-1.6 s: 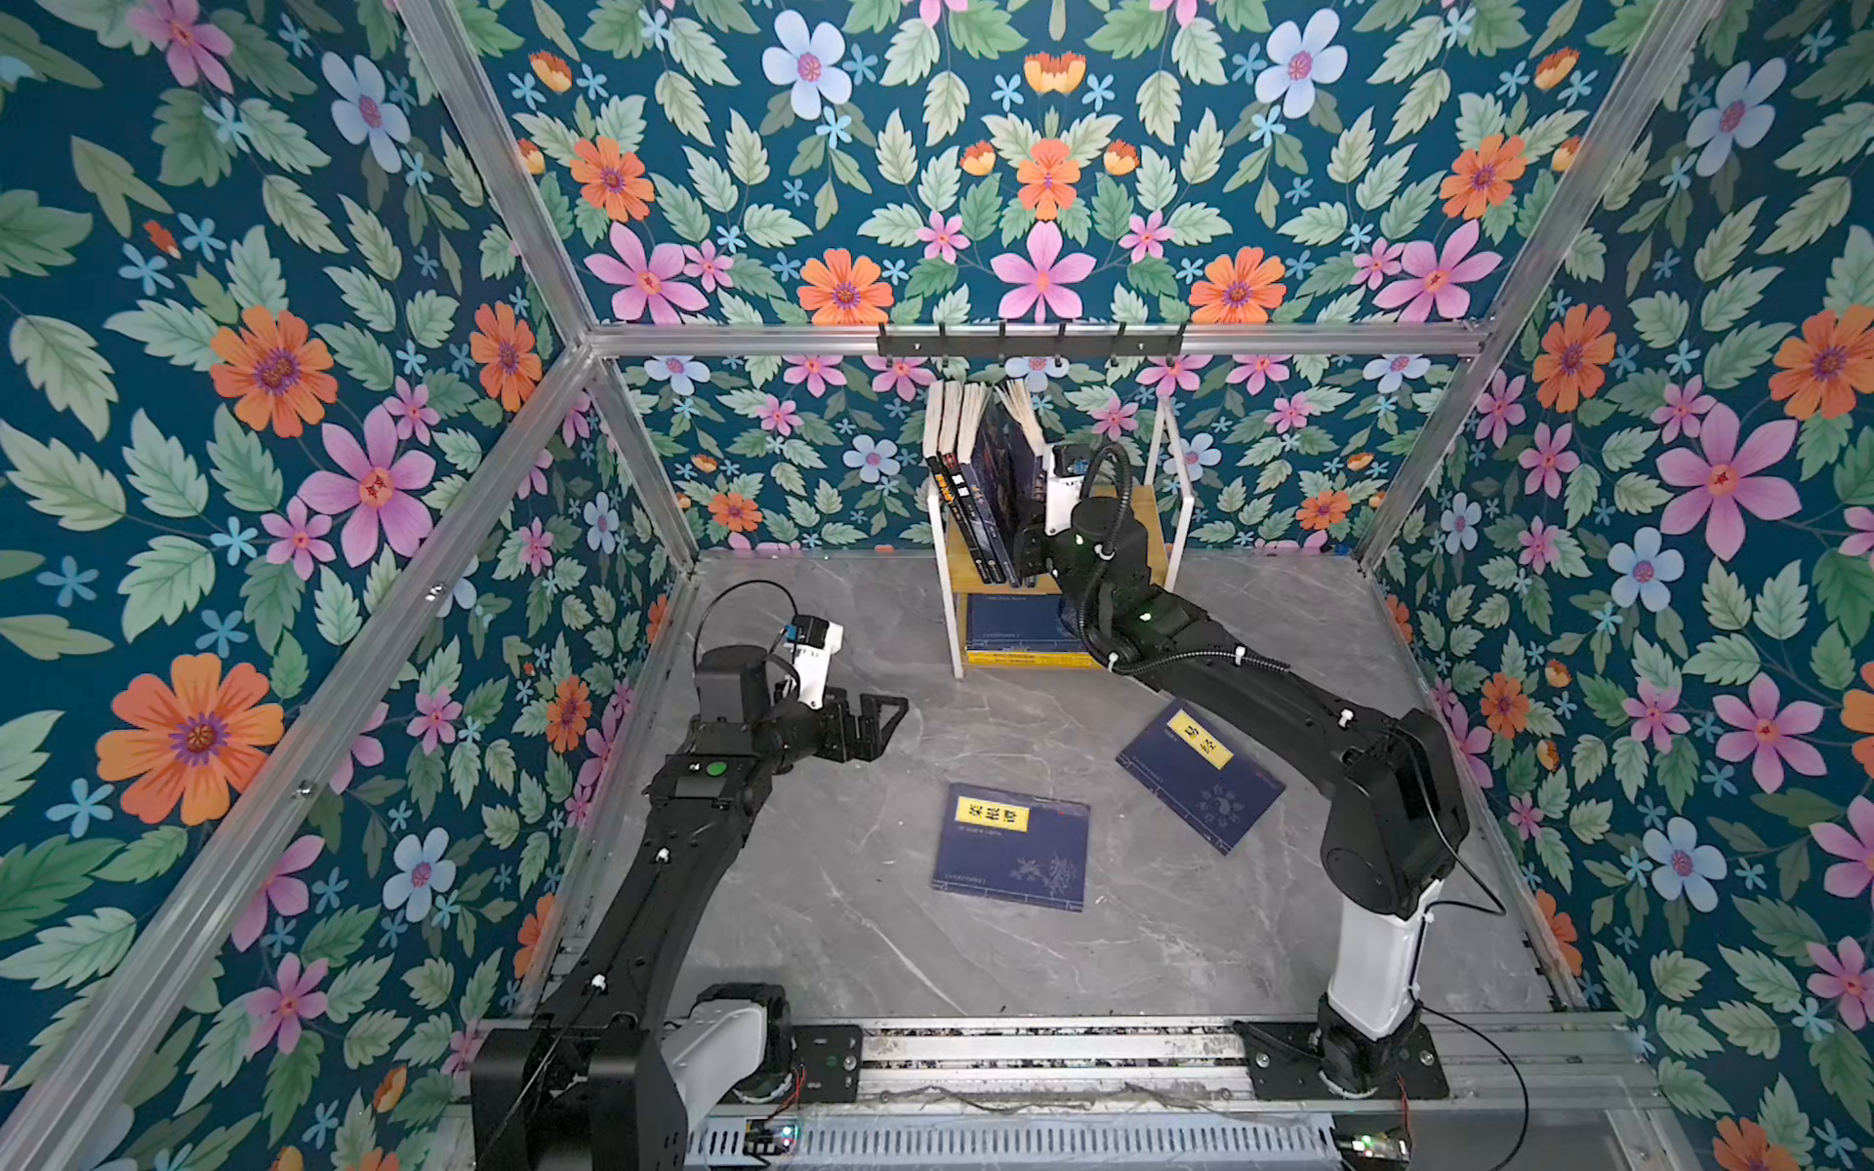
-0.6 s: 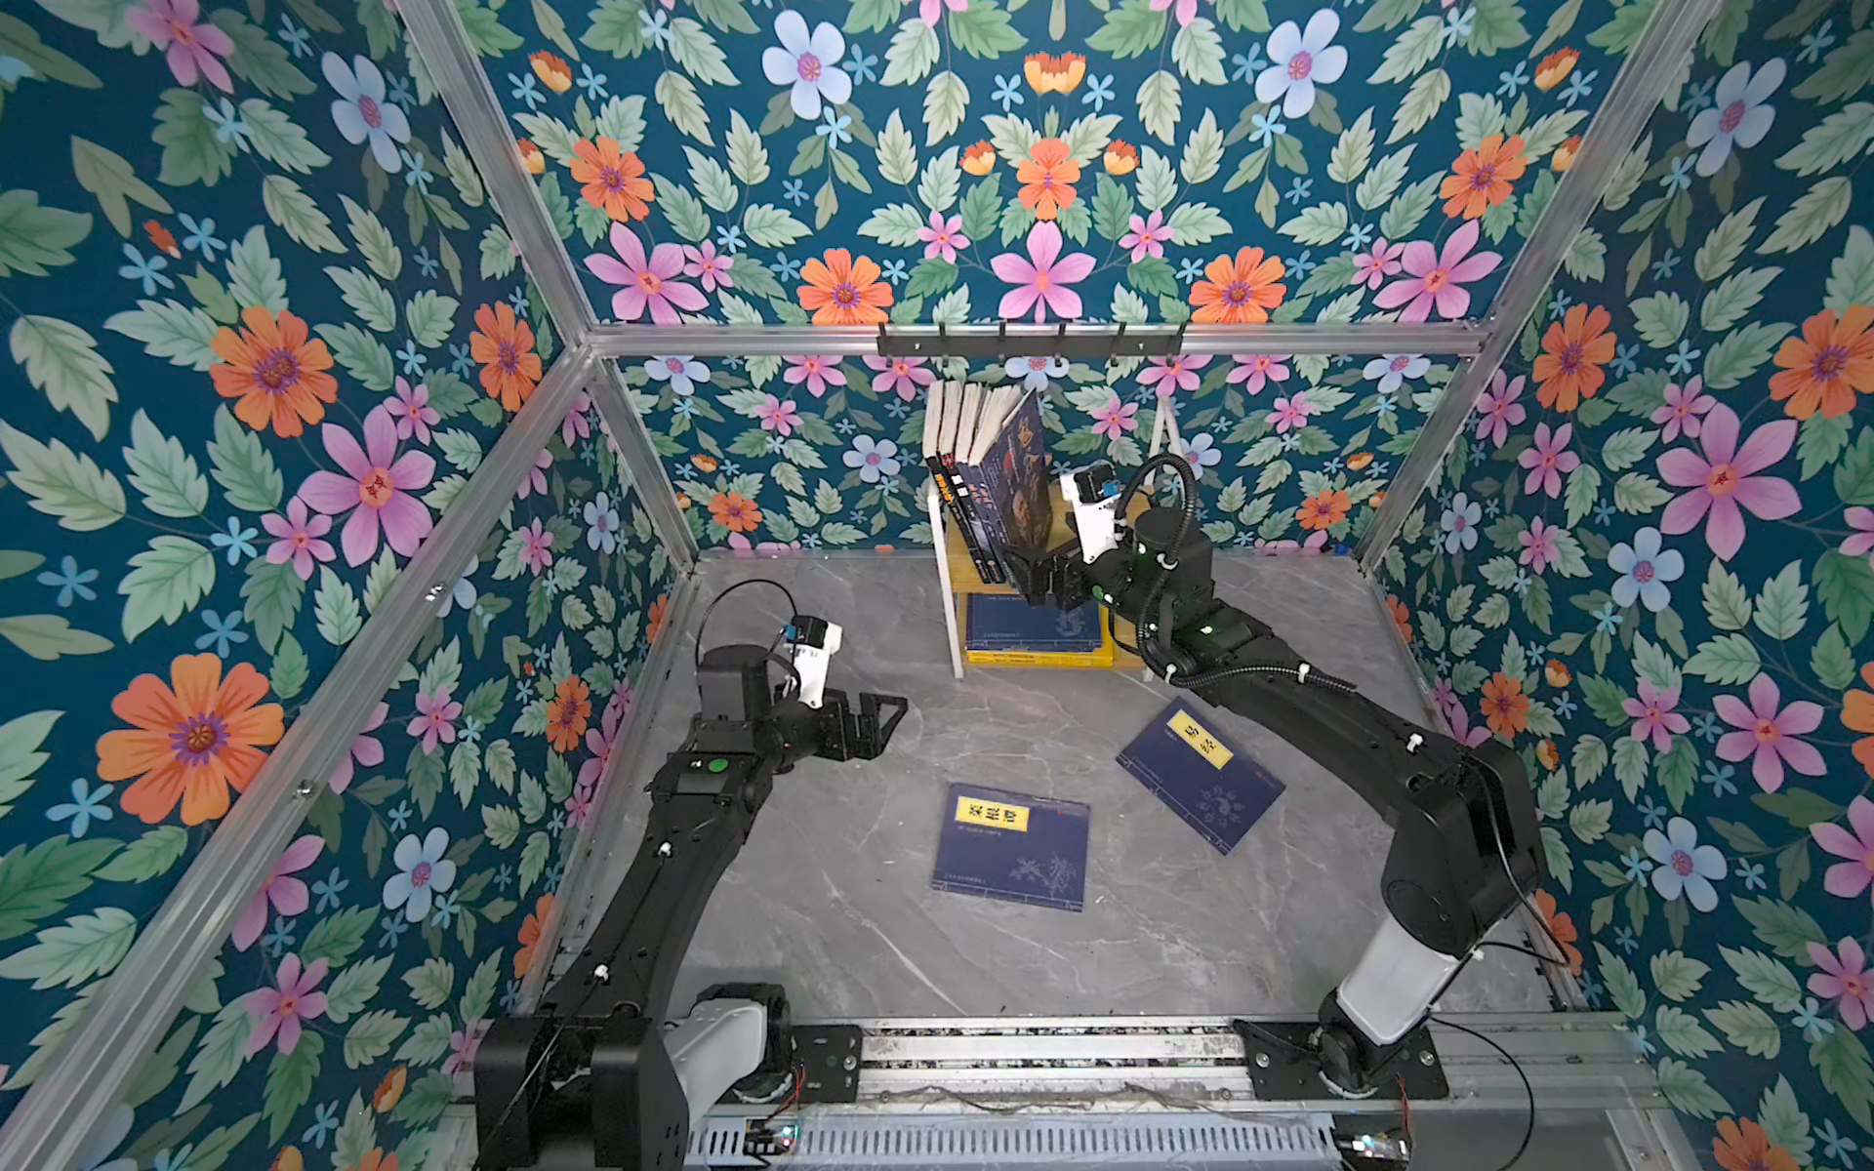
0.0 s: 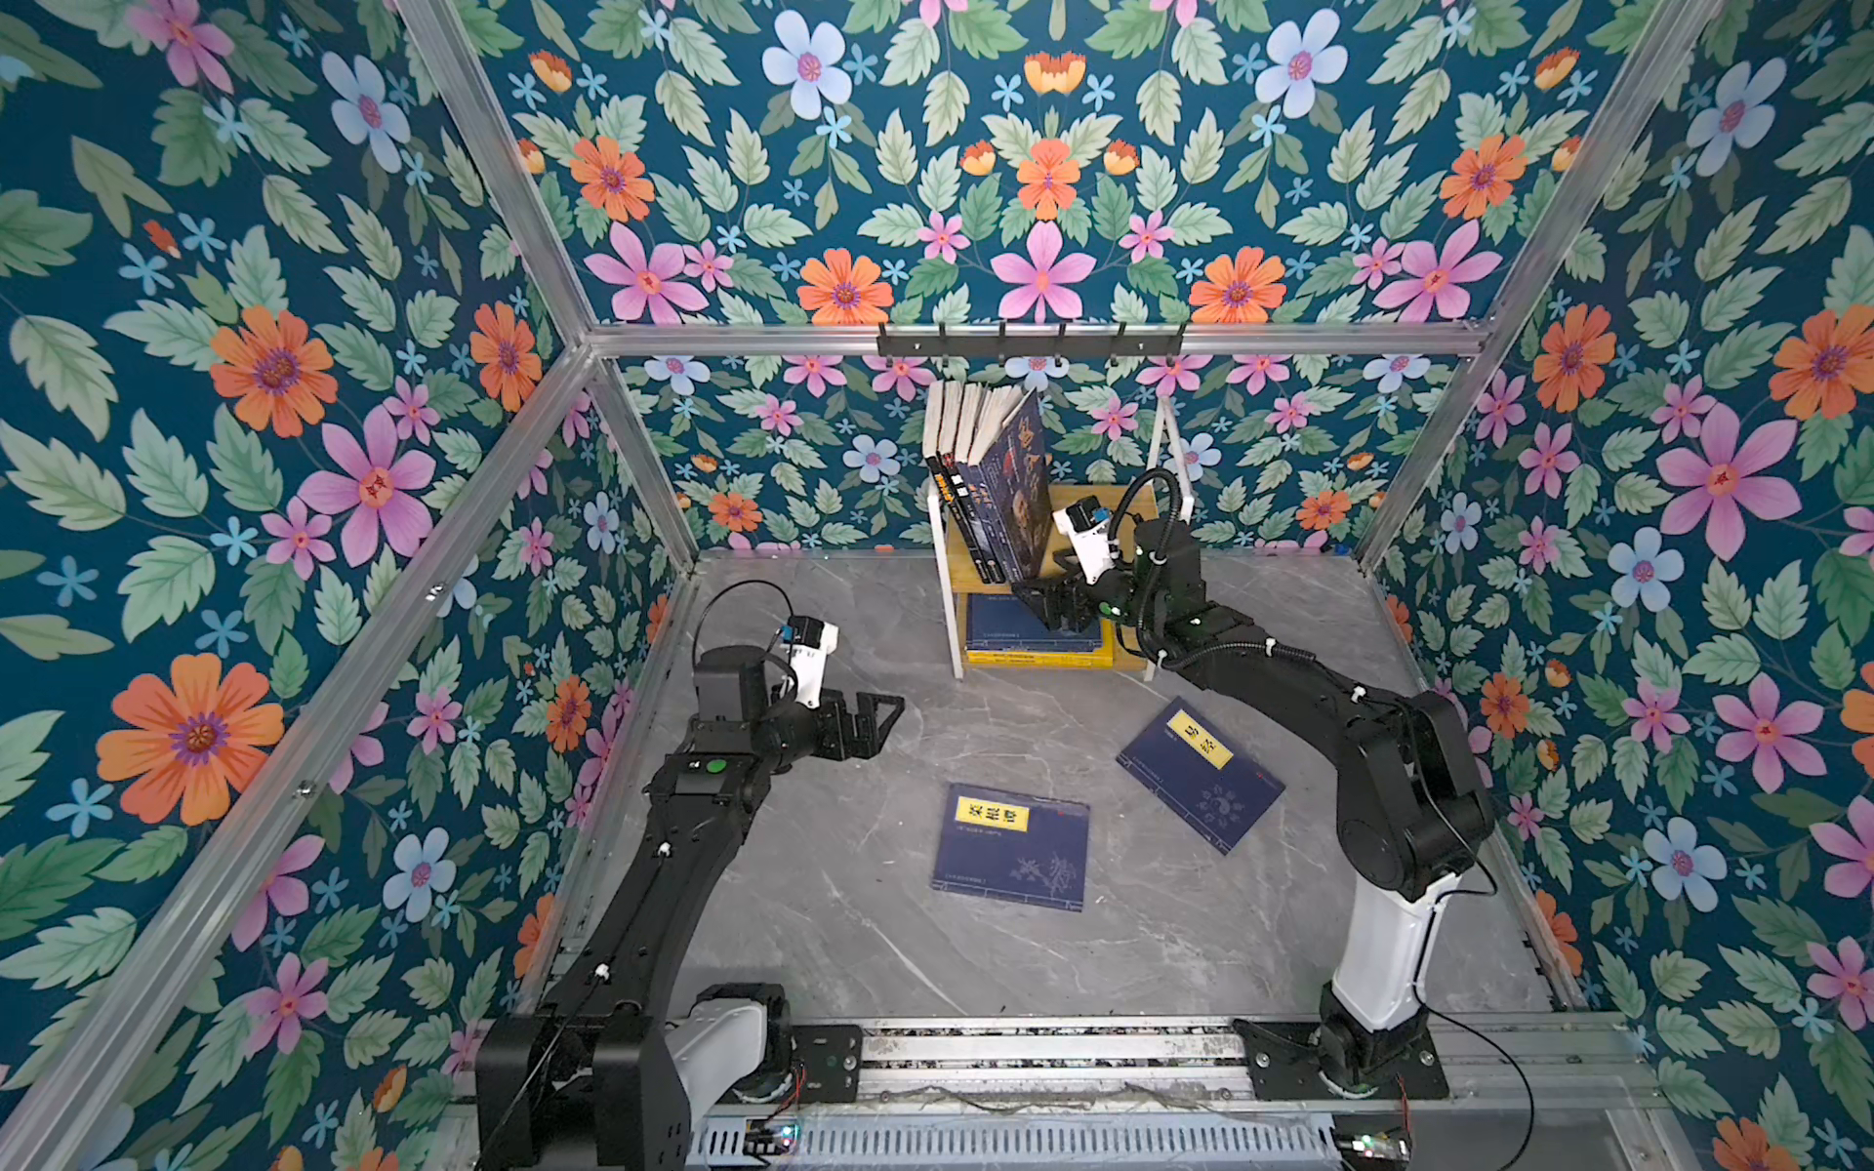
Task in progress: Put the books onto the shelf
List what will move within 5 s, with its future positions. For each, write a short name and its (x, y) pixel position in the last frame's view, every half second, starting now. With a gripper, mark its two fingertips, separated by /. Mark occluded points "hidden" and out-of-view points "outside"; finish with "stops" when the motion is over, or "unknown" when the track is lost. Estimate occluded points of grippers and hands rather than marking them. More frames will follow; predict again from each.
robot's left gripper: (842, 695)/(901, 703) (842, 697)/(900, 703) (847, 702)/(903, 707) (872, 727)/(927, 730) (896, 800)/(950, 799) (904, 844)/(957, 838) (923, 838)/(962, 834) (933, 837)/(963, 833) (936, 833)/(946, 832) (943, 826)/(945, 826) (948, 819)/(951, 819)
robot's right gripper: (1014, 586)/(1052, 558) (1014, 574)/(1041, 553) (1022, 588)/(1056, 565) (1054, 685)/(1099, 669) (1048, 794)/(1095, 793) (1038, 863)/(1081, 867) (1047, 869)/(1088, 877) (1054, 872)/(1092, 881) (1031, 861)/(1069, 869) (1037, 864)/(1081, 873) (1046, 881)/(1097, 864)

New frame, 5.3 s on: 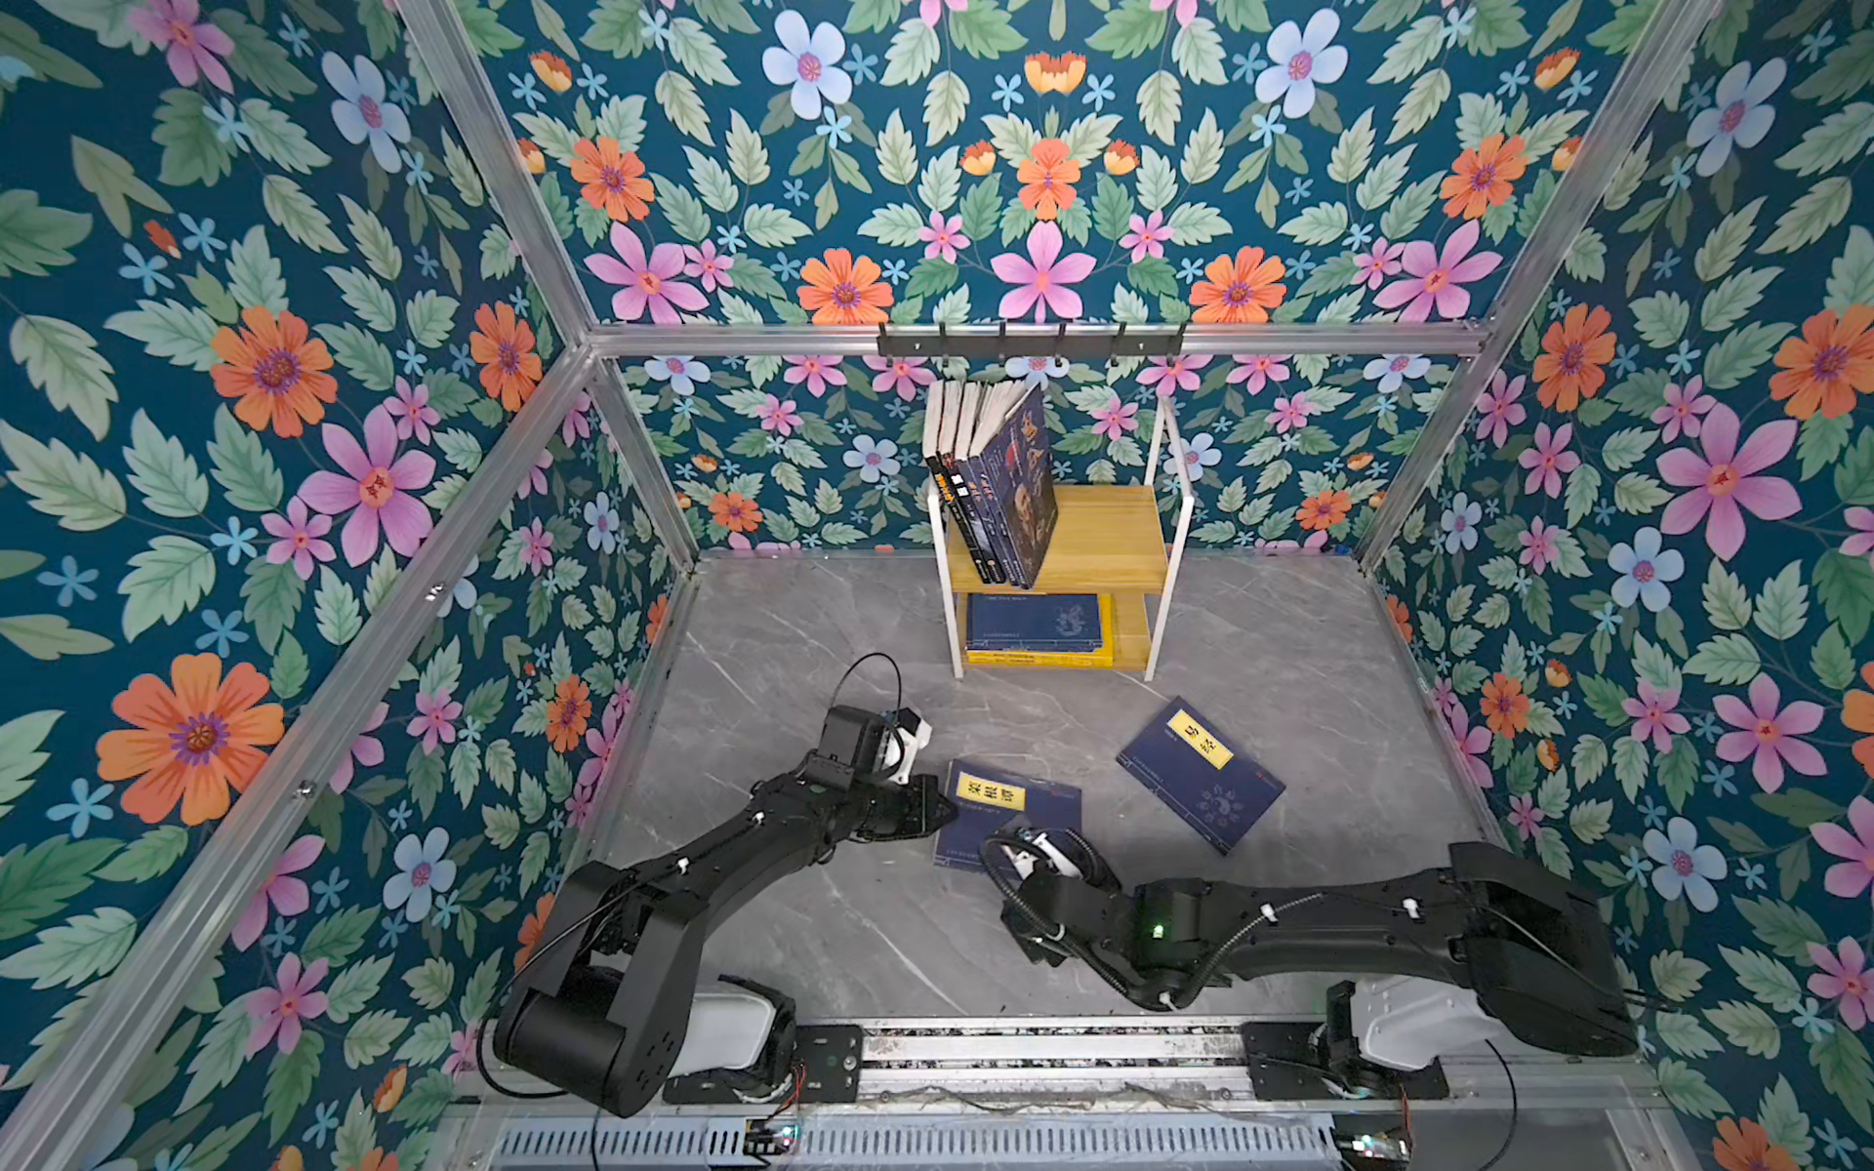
blue book with yellow label: (1010, 823) (1010, 823) (1010, 827) (1013, 820) (1016, 814) (1016, 787) (1021, 741) (1024, 721) (1027, 711) (1015, 724) (1009, 730)
robot's left gripper: (952, 813)/(955, 813) (953, 814)/(956, 814) (951, 820)/(954, 820) (952, 817)/(954, 817) (921, 805)/(955, 801) (870, 762)/(930, 768) (848, 746)/(910, 766) (848, 745)/(909, 774) (891, 753)/(941, 789) (912, 691)/(936, 770) (960, 697)/(958, 785)
robot's right gripper: (1010, 903)/(1058, 859) (1001, 913)/(1037, 858) (1005, 894)/(1035, 853) (1029, 868)/(1036, 857) (1034, 852)/(1037, 848) (1048, 823)/(1050, 819) (1059, 783)/(1063, 778) (1086, 723)/(1088, 718) (1073, 716)/(1074, 711) (1070, 749)/(1071, 743) (1069, 752)/(1070, 746)

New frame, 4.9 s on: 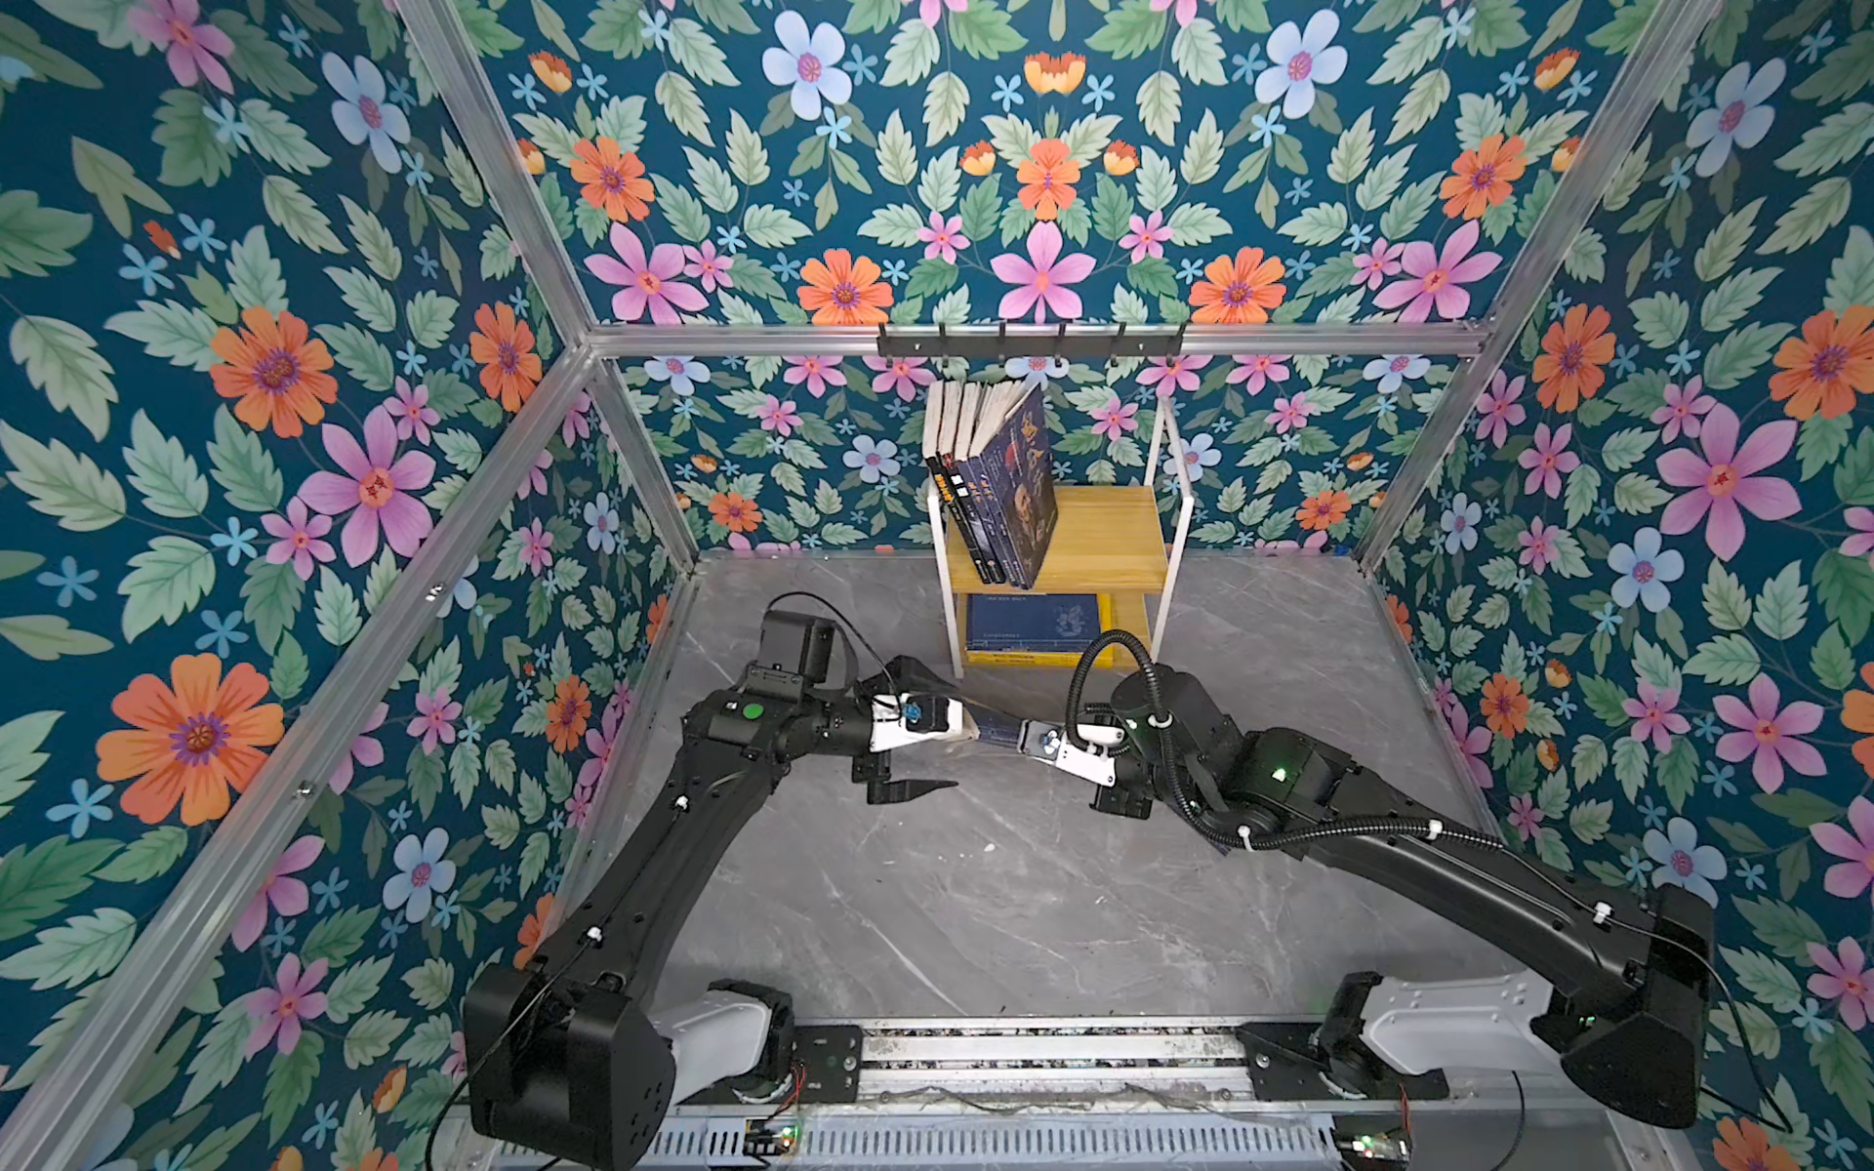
blue book with yellow label: (1010, 729) (1004, 735) (1002, 735) (1005, 740) (1011, 745) (1020, 731) (1044, 684) (1035, 650) (1029, 624) stops
robot's left gripper: (956, 692)/(955, 779) (967, 691)/(966, 759) (967, 714)/(967, 721) (969, 704)/(959, 760) (964, 730)/(963, 734) (951, 696)/(937, 771) (875, 690)/(912, 770) (845, 730)/(902, 772) stops
robot's right gripper: (1068, 752)/(1070, 746) (1065, 757)/(1066, 751) (1064, 759)/(1065, 753) (1073, 760)/(1075, 754) (1071, 763)/(1071, 757) (1079, 754)/(1079, 748) (1099, 703)/(1100, 698) (1079, 666)/(1080, 661) (1057, 644)/(1058, 639) stops

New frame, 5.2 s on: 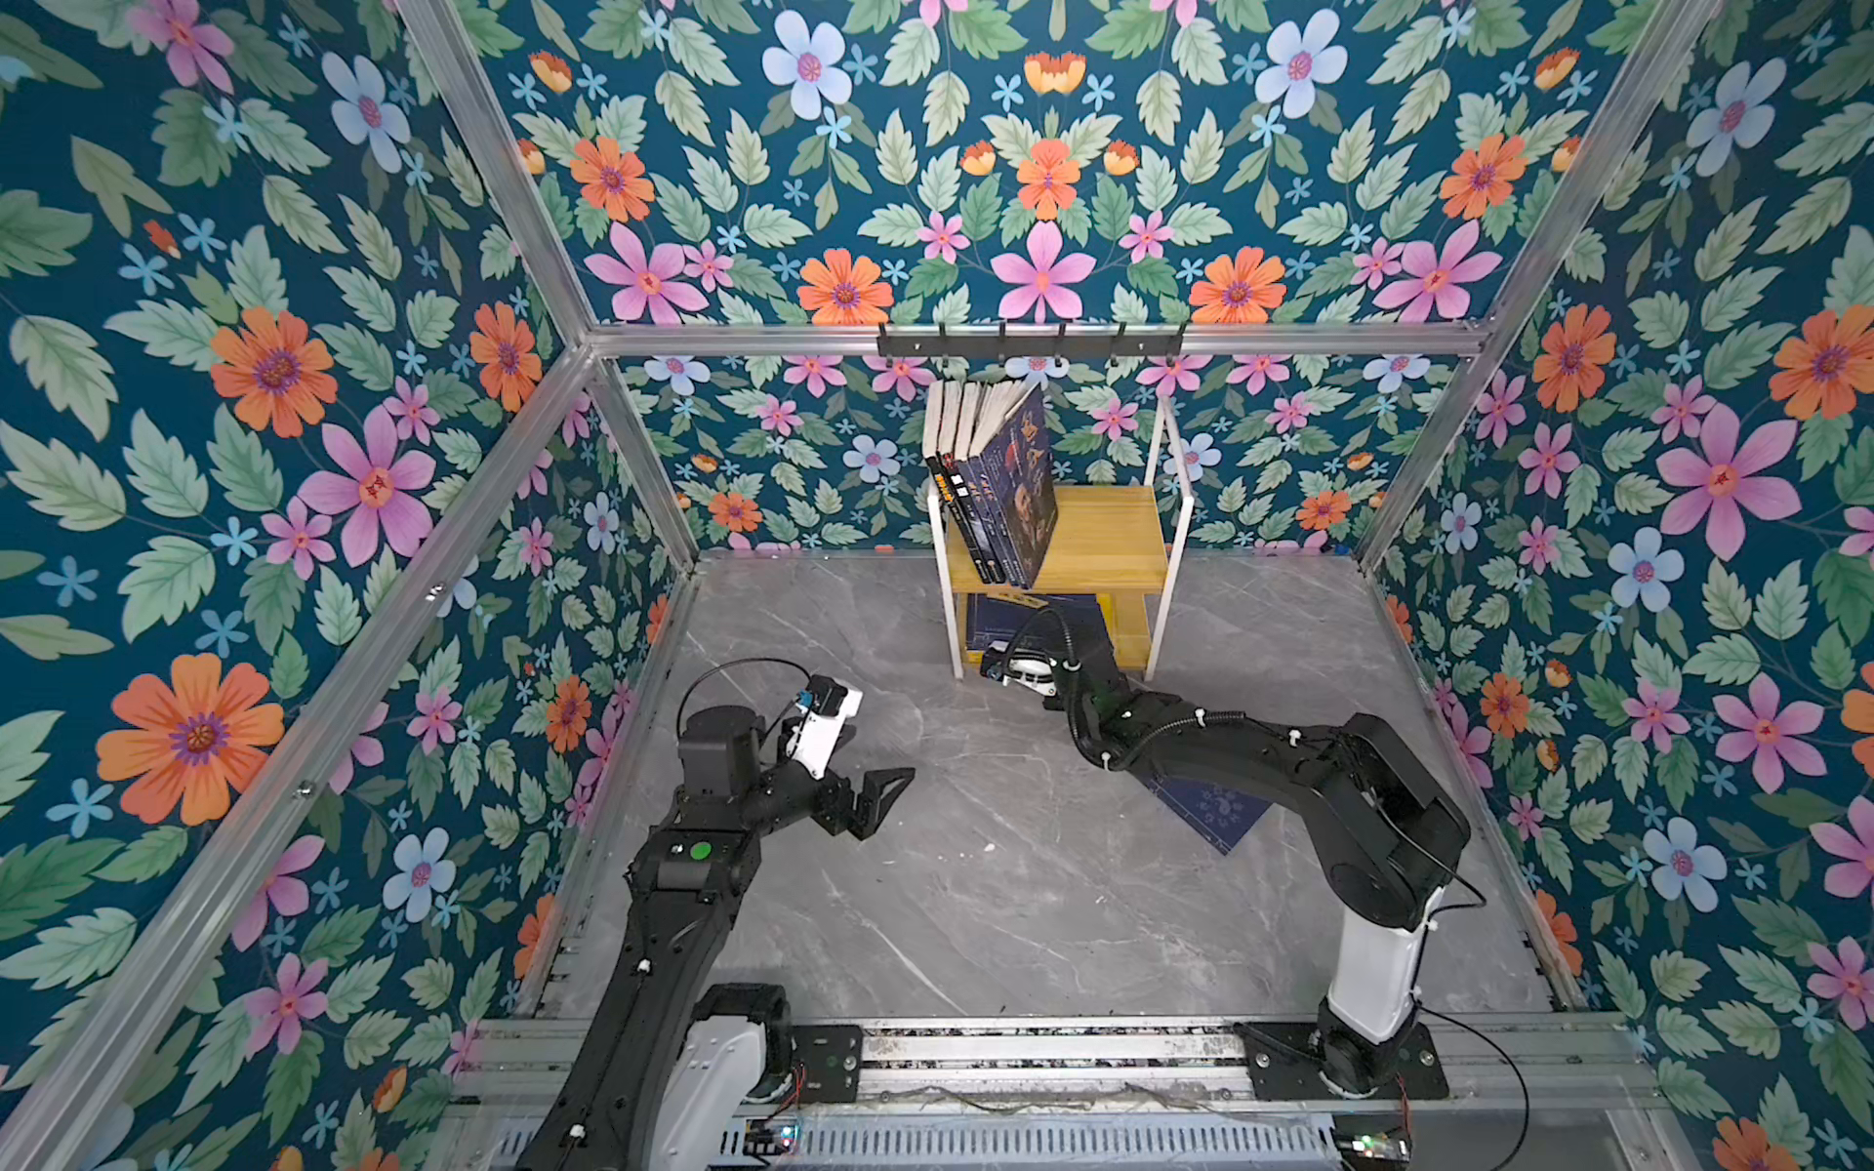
robot's right gripper: (1060, 643)/(1061, 638) (1055, 637)/(1056, 632) (1054, 654)/(1056, 630) (1058, 672)/(1060, 634) (1063, 672)/(1066, 640) (1064, 653)/(1066, 633) (1060, 665)/(1063, 628) (1059, 647)/(1063, 623) (1021, 657)/(1025, 625) (1007, 641)/(1012, 613) (1032, 663)/(1044, 627)

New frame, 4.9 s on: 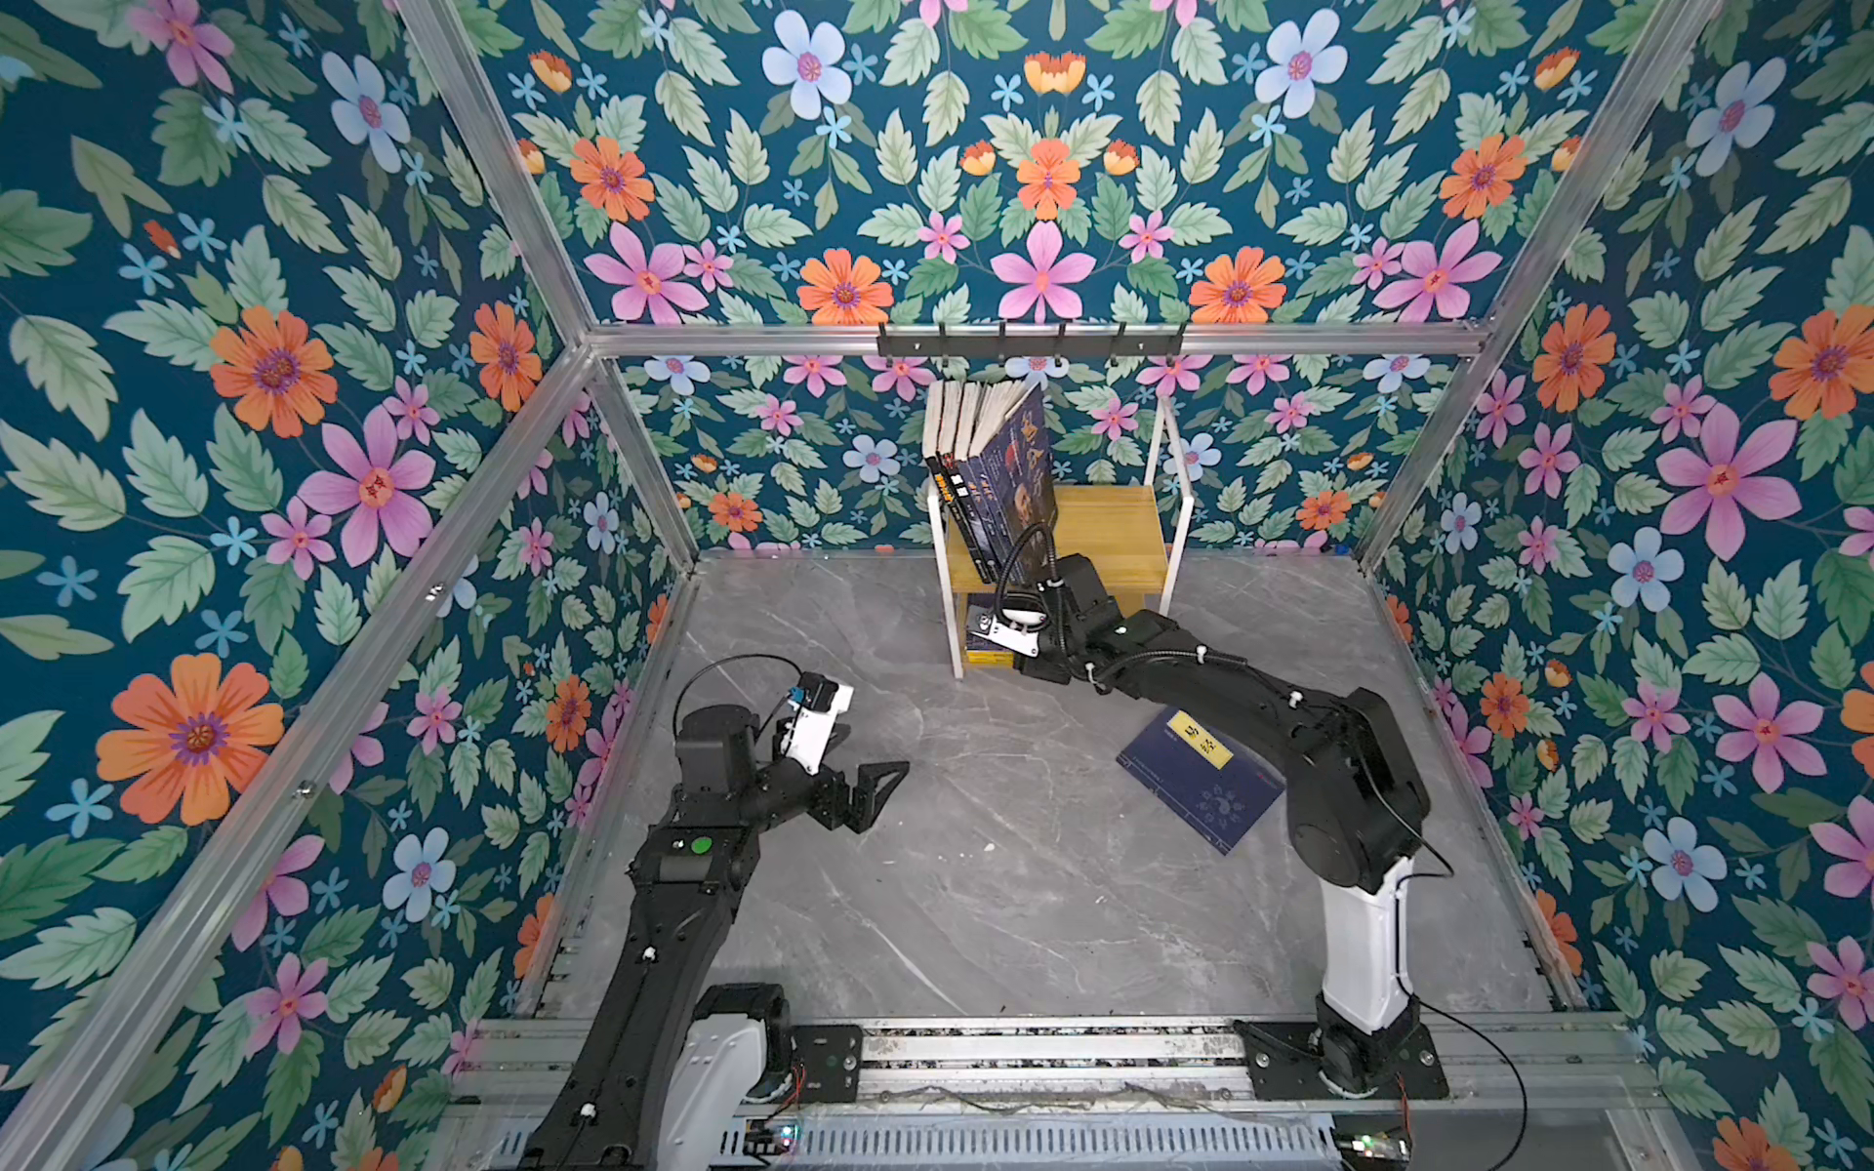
blue book with yellow label: (1200, 773) (1200, 773) (1200, 773) (1199, 774) (1187, 783) (1154, 799) (1111, 795) (1026, 786) (973, 781) (949, 779) (937, 779)
robot's left gripper: (850, 730)/(906, 765) (856, 737)/(911, 771) (850, 735)/(908, 766) (848, 733)/(907, 763) (851, 731)/(910, 762) (856, 739)/(912, 758) (884, 763)/(931, 770) (891, 798)/(930, 788) (889, 821)/(925, 802) (895, 818)/(923, 800) (892, 820)/(906, 811)
robot's right gripper: (1019, 652)/(1027, 618) (1109, 707)/(1157, 669) (1182, 719)/(1237, 716) (1189, 738)/(1242, 747) (1183, 763)/(1230, 774) (1151, 805)/(1199, 820) (1119, 802)/(1163, 812) (1028, 794)/(1070, 794) (992, 805)/(1032, 803) (963, 806)/(1001, 802) (950, 795)/(986, 792)

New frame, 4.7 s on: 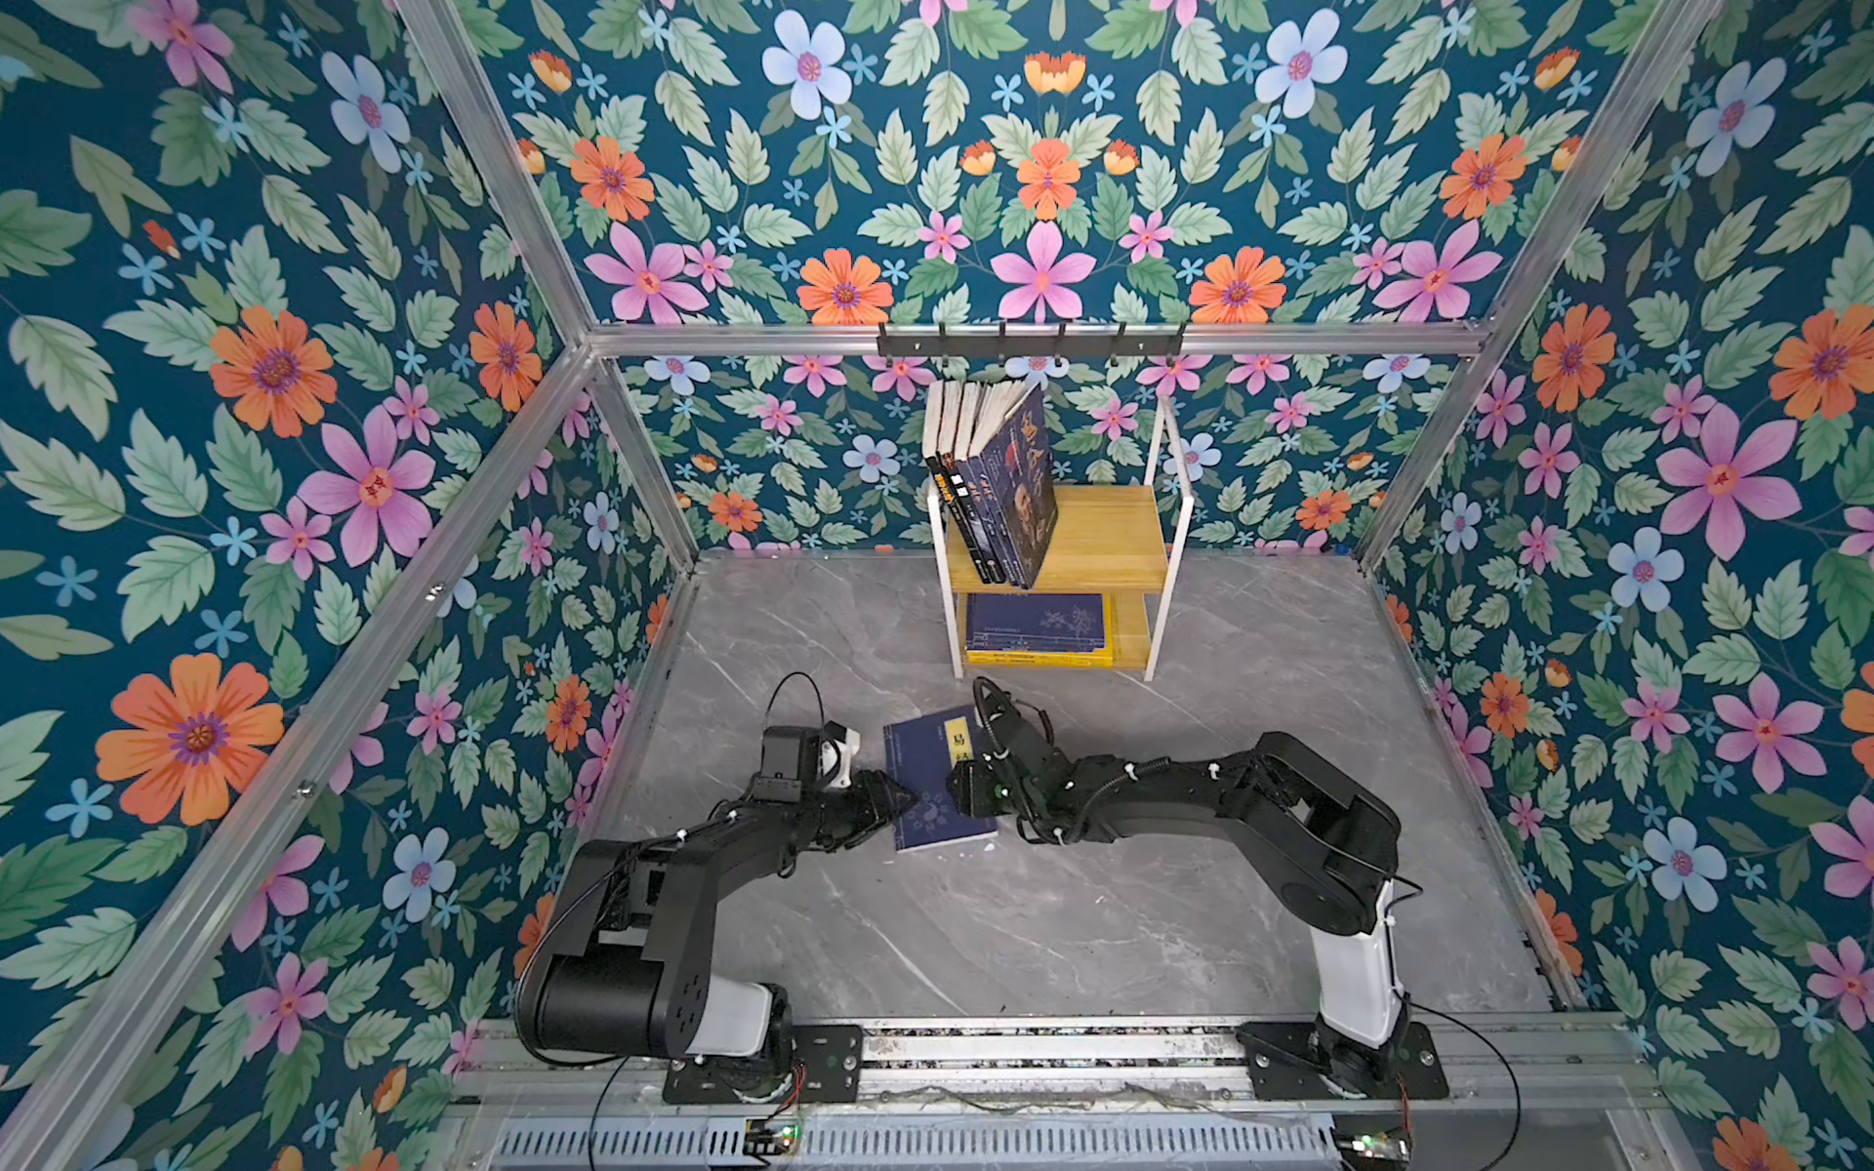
blue book with yellow label: (940, 779) (935, 779) (927, 776) (921, 759) (922, 721) (938, 666) (956, 649) (968, 657) (978, 667) (997, 703) (1001, 758)
robot's left gripper: (893, 814)/(917, 800) (891, 818)/(909, 805) (913, 792)/(920, 786) (915, 791)/(919, 788) (914, 740)/(918, 739) (916, 682)/(920, 684) (931, 669)/(934, 674) (938, 678)/(940, 683) (941, 682)/(946, 695) (909, 618)/(936, 684) (922, 666)/(942, 745)
robot's right gripper: (955, 800)/(993, 796) (946, 794)/(982, 791) (938, 803)/(972, 800) (948, 814)/(982, 812) (1007, 831)/(1044, 832) (1055, 790)/(1094, 785) (1052, 722)/(1091, 698) (1014, 694)/(1039, 654) (994, 668)/(994, 667) (1032, 709)/(1034, 703) (1038, 763)/(1039, 757)

